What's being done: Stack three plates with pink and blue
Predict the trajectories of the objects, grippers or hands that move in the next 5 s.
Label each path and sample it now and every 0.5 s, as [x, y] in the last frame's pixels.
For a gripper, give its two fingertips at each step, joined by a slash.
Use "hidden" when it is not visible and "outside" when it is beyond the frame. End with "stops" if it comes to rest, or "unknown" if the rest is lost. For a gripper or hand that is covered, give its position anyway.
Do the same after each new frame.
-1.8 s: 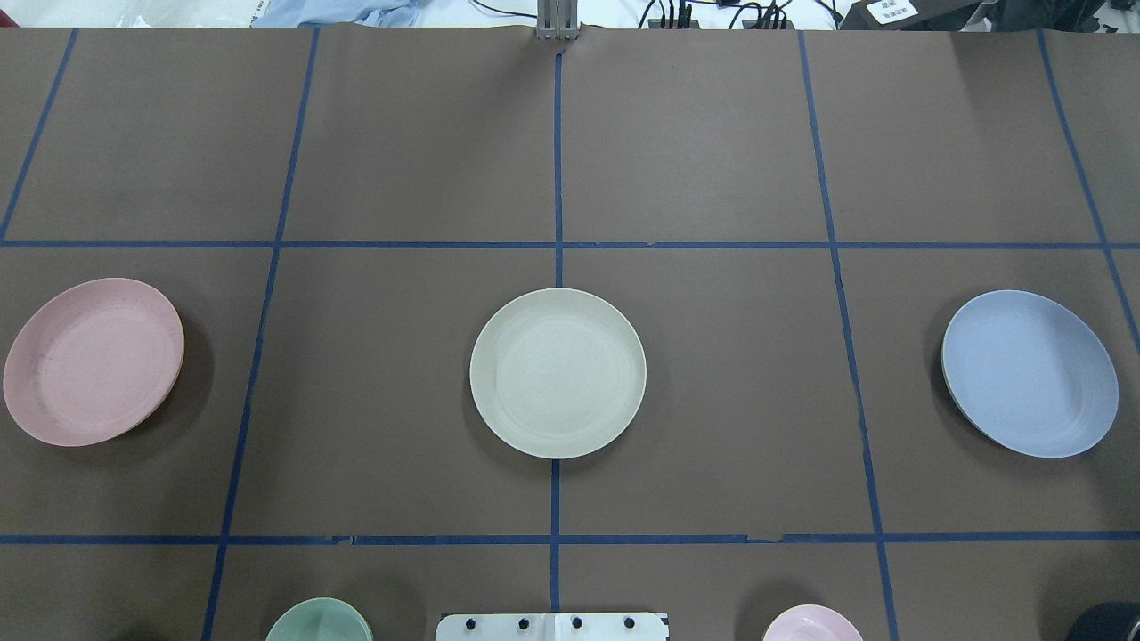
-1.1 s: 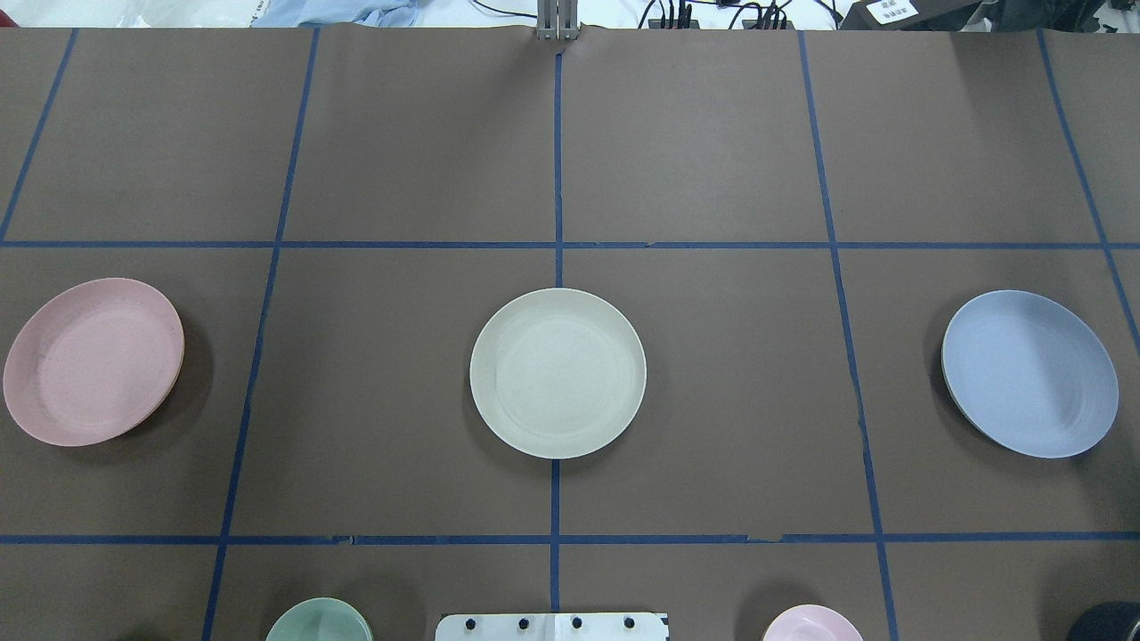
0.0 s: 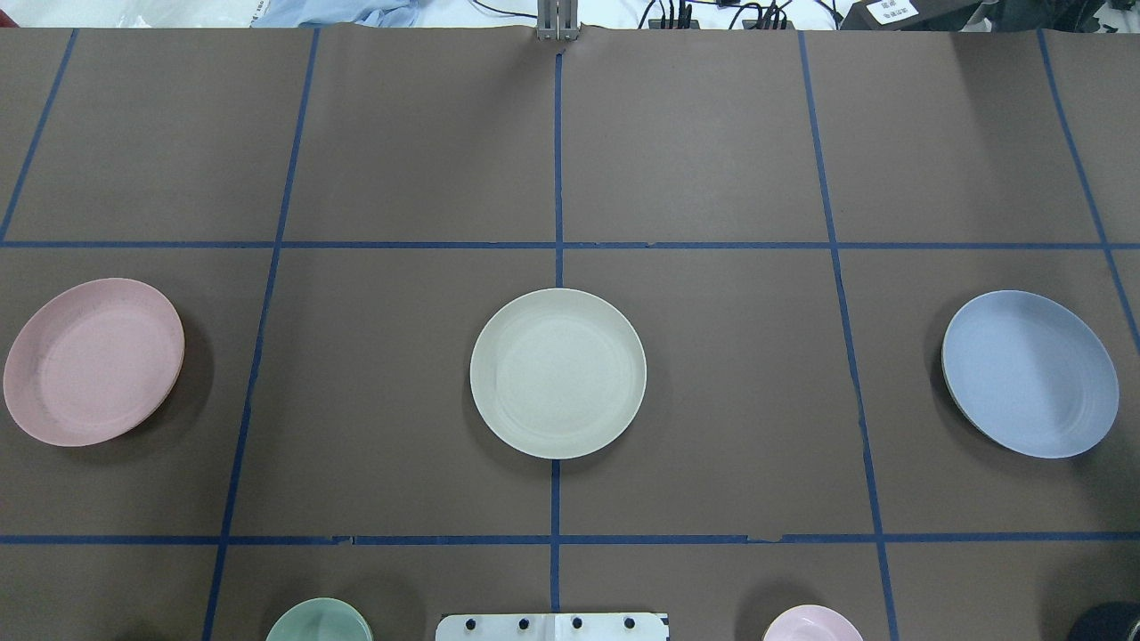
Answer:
pink plate: [93, 361] [93, 361] [93, 361] [99, 362] [119, 361] [164, 345] [235, 318] [398, 289] [537, 318] [564, 342] [566, 349]
robot's left gripper: outside outside outside/[38, 333] [29, 344]/[50, 347] [45, 345]/[48, 346] [79, 334]/[81, 335] [154, 290]/[156, 290] [317, 272]/[320, 272] [453, 317]/[456, 316] [477, 337]/[480, 337] [478, 344]/[480, 343]

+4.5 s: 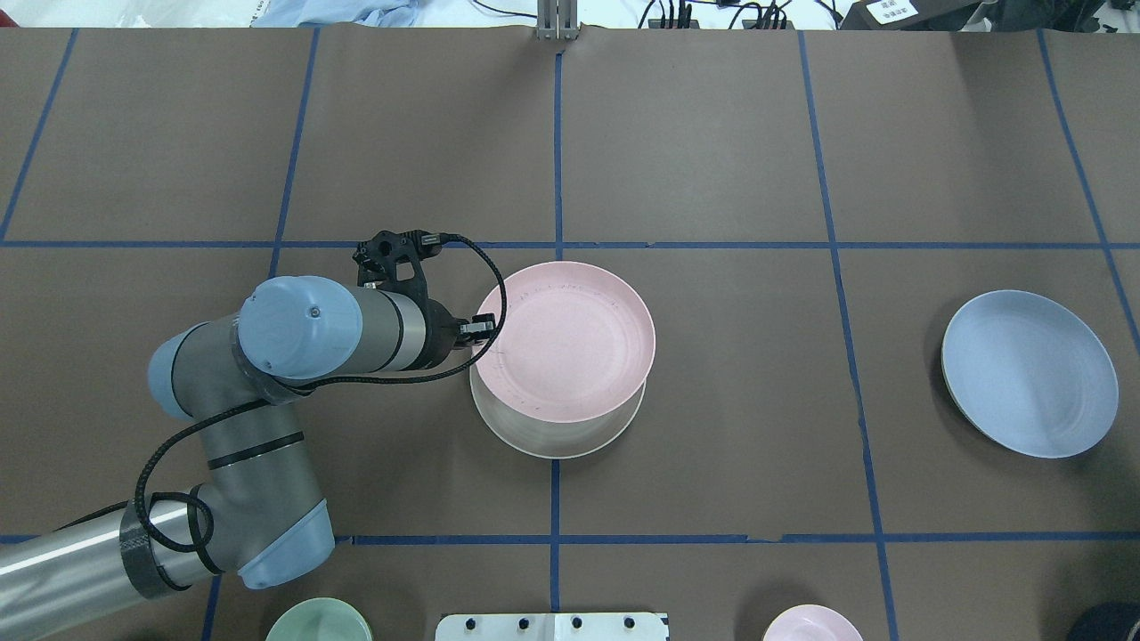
pink plate: [565, 342] [566, 349] [564, 364] stops
blue plate: [1030, 374] [1030, 374] [1030, 374] [1030, 374] [1030, 374] [1030, 374] [1030, 374] [1030, 374] [1014, 367] [973, 351] [843, 262]
robot's left gripper: [477, 337]/[480, 337] [478, 344]/[480, 344] [482, 358]/[486, 357] [434, 360]/[484, 359] [298, 311]/[361, 328] [104, 185]/[166, 226] [36, 156]/[100, 203] stops
robot's right gripper: outside outside outside outside [1126, 266]/outside [1111, 325]/outside [1104, 353]/outside [1093, 367]/[1125, 361] [1102, 369]/[1109, 368] [1056, 327]/[1059, 326] [933, 244]/[936, 245]

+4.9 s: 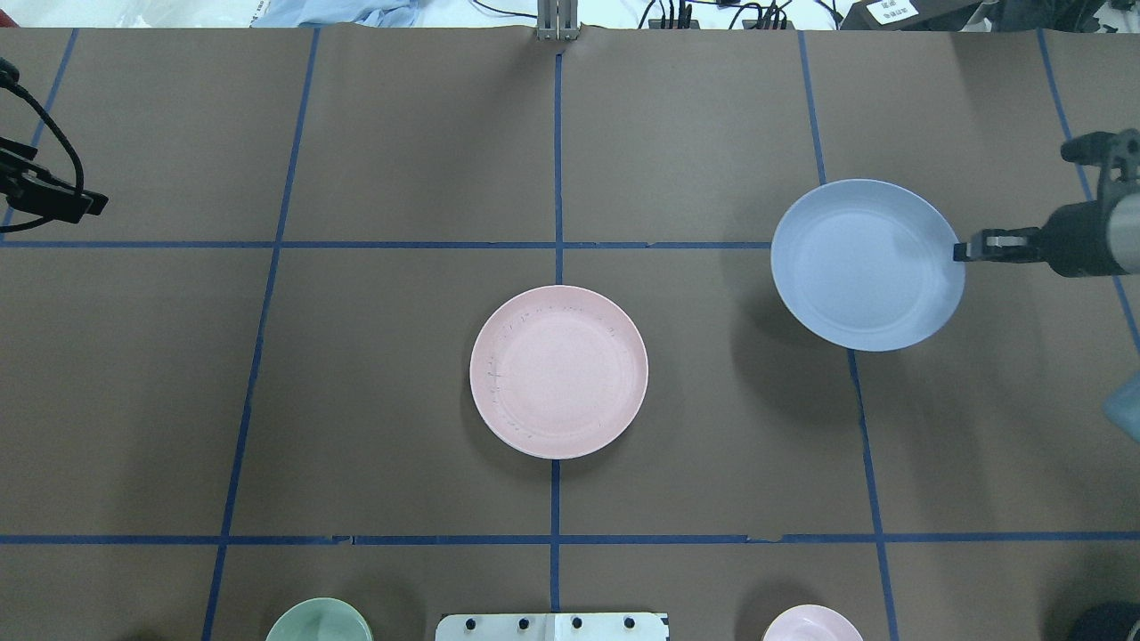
blue plate: [867, 264] [695, 256] [637, 290] [596, 330] [558, 369] stops
robot's left gripper: [36, 159]/[100, 204] [41, 160]/[105, 204] [45, 158]/[110, 201] [46, 158]/[110, 201] [45, 158]/[110, 201] [29, 169]/[95, 210] outside/[50, 234] outside outside outside outside
robot's right gripper: [952, 253]/[955, 253] [784, 246]/[787, 247] [663, 327]/[666, 328] [646, 358]/[652, 359] [625, 344]/[674, 350] [688, 246]/[762, 247] [919, 168]/[992, 144] outside outside outside outside

